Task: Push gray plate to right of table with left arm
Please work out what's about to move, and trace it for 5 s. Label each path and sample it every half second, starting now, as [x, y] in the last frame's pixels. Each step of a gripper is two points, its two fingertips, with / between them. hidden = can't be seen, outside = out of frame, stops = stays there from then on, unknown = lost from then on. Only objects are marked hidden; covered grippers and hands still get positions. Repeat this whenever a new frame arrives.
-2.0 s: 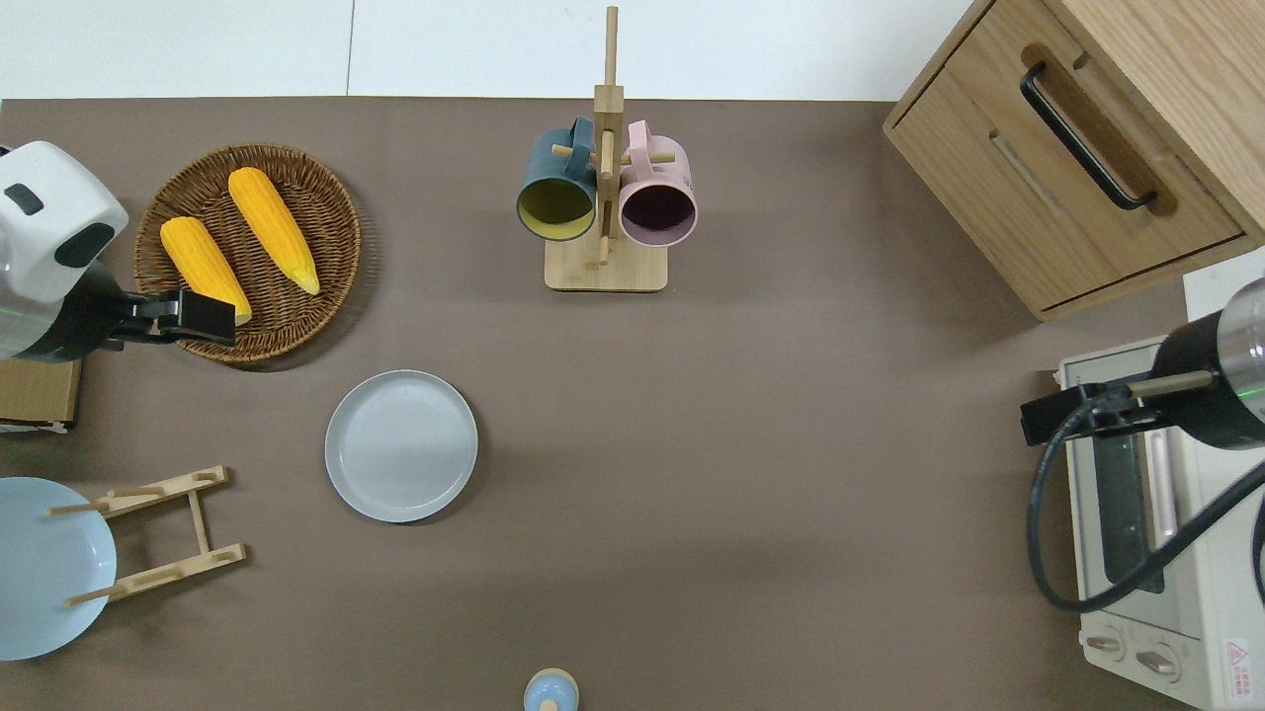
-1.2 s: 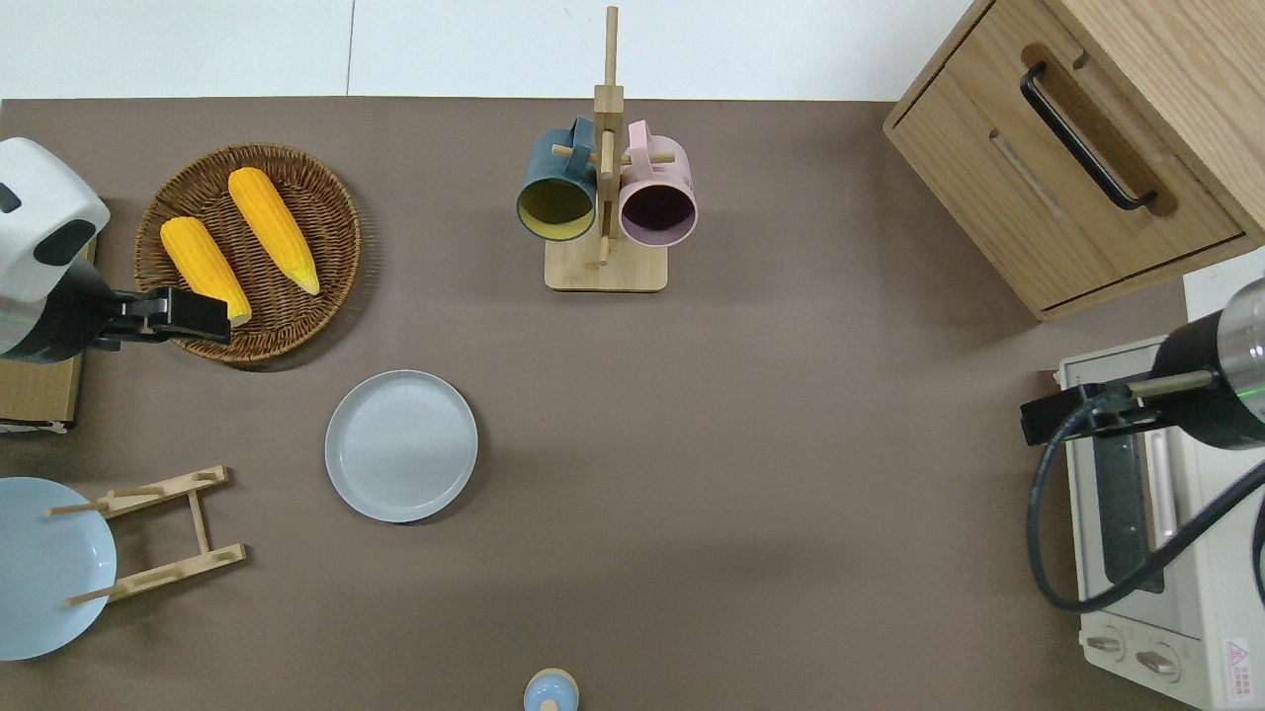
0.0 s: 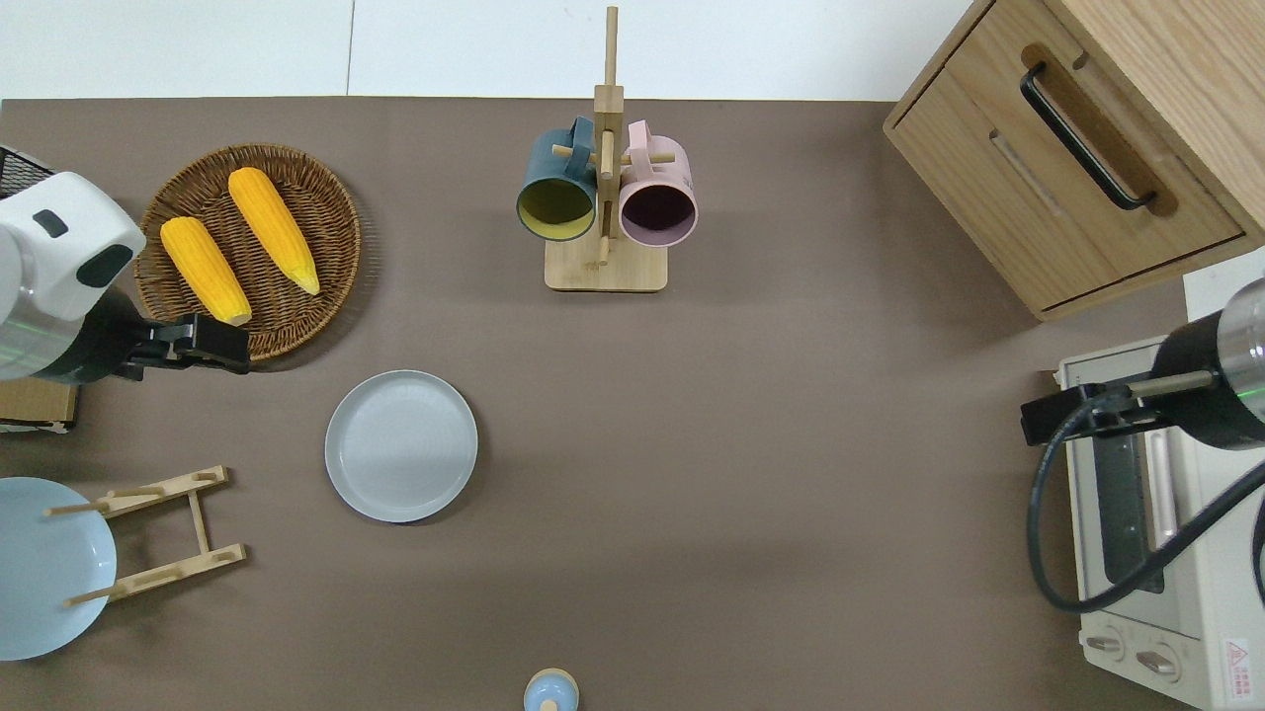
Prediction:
gray plate: [401, 446] [401, 446] [401, 446] [401, 446] [401, 446] [401, 446] [398, 450] [395, 457] [406, 460] [436, 464] [504, 470]
left gripper: [247, 340]/[247, 361] [278, 361]/[278, 380] [316, 401]/[316, 417] [348, 439]/[348, 453] [361, 455]/[361, 470] [368, 461]/[368, 477] [361, 461]/[361, 476] [352, 458]/[352, 473] [364, 457]/[364, 471] [395, 458]/[395, 473] [466, 464]/[466, 480]

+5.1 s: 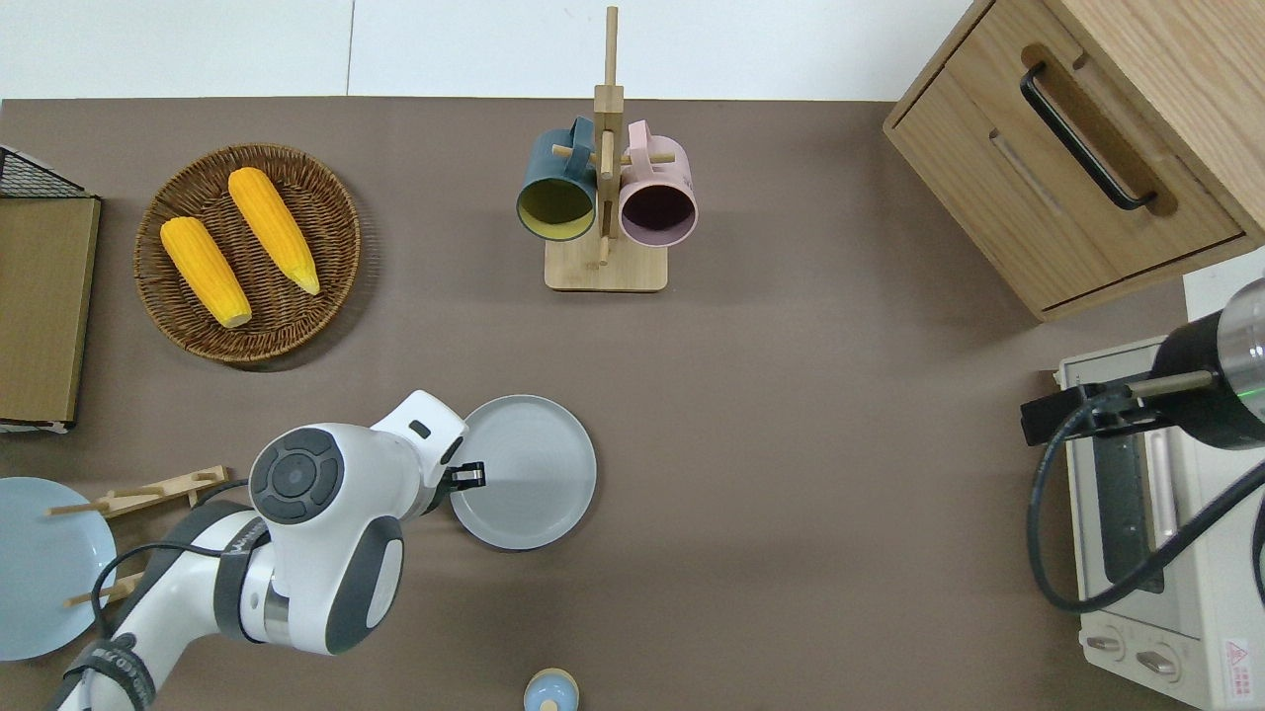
gray plate: [522, 472] [574, 481] [637, 490] [709, 499] [744, 503] stops
left gripper: [484, 466]/[484, 482] [540, 477]/[540, 493] [609, 488]/[610, 503] [685, 499]/[688, 515] [720, 505]/[724, 521] [728, 500]/[730, 515] [716, 491]/[718, 506] [696, 481]/[698, 497] [590, 455]/[590, 473] [454, 421]/[452, 441] [389, 403]/[385, 425]

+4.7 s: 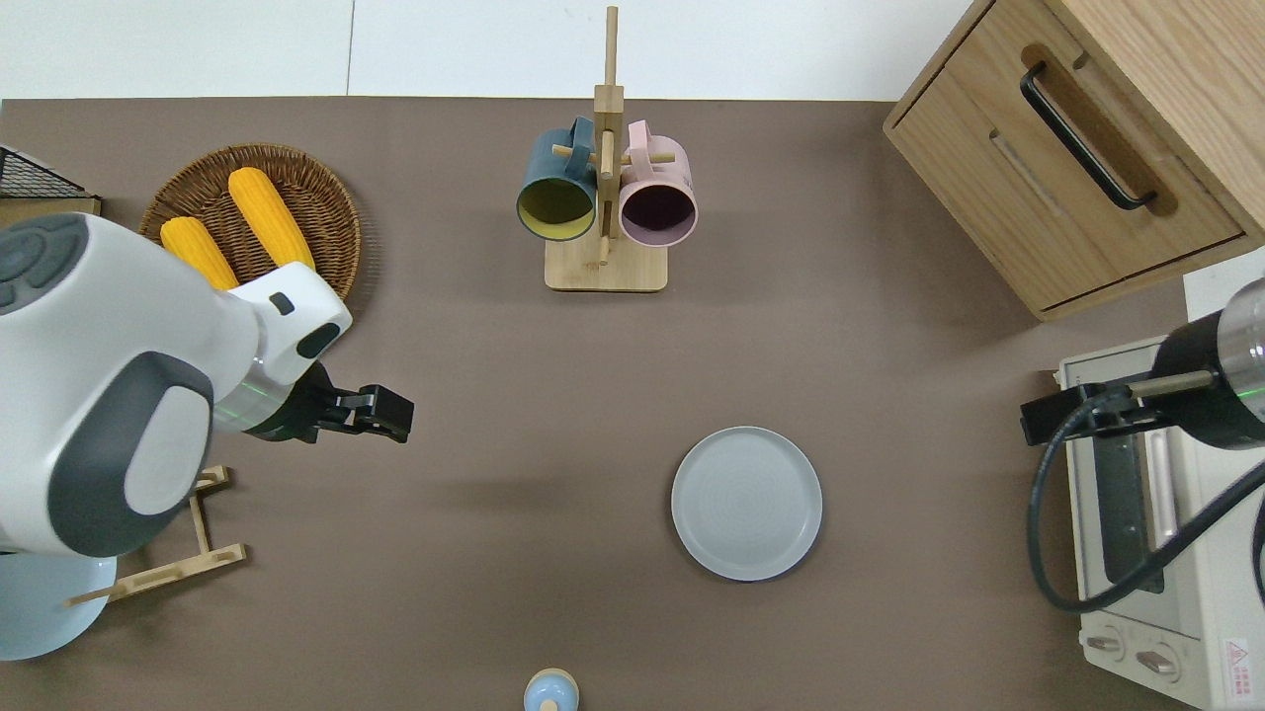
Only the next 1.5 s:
left gripper: [411, 409]/[407, 431] [367, 399]/[363, 420] [196, 368]/[194, 387] [170, 357]/[168, 375]

